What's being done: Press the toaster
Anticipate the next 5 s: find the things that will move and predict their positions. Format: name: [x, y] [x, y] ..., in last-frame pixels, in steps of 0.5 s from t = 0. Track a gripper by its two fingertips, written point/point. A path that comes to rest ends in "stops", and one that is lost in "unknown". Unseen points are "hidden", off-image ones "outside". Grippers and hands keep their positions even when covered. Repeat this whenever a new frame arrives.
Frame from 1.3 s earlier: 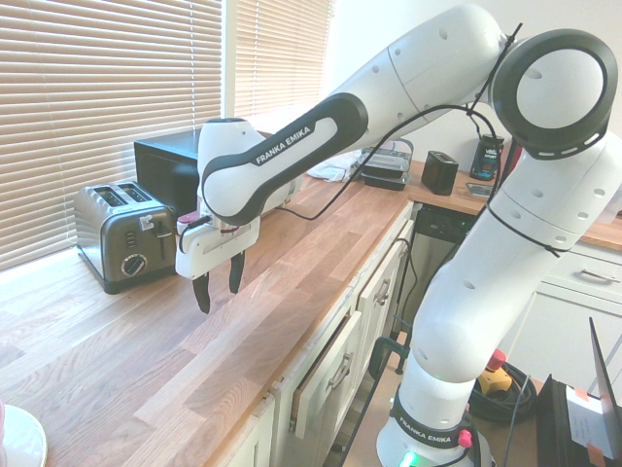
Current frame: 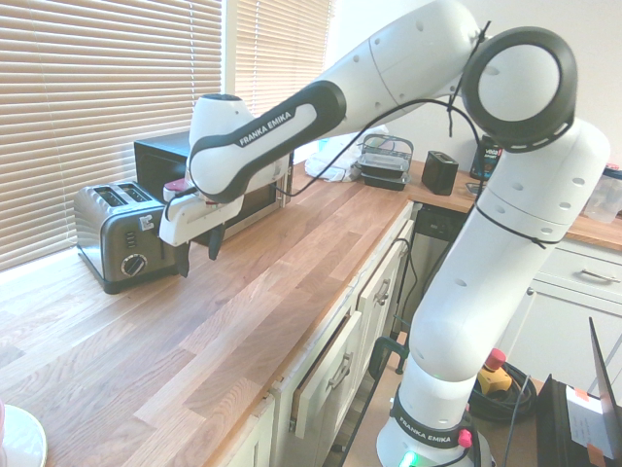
black toaster lever: hidden [164, 234] [164, 234] [164, 234] [164, 234] [164, 234] [164, 234] [164, 234] [165, 236] [166, 244] [166, 248]
robot gripper: [185, 277]/[213, 260] [155, 243]/[188, 229] [144, 227]/[175, 213] [145, 227]/[172, 215] [146, 227]/[169, 217] [148, 228]/[166, 219] [155, 230]/[165, 225] [160, 232]/[165, 229] [162, 235]/[167, 232] [165, 243]/[169, 240] [167, 247]/[171, 245]

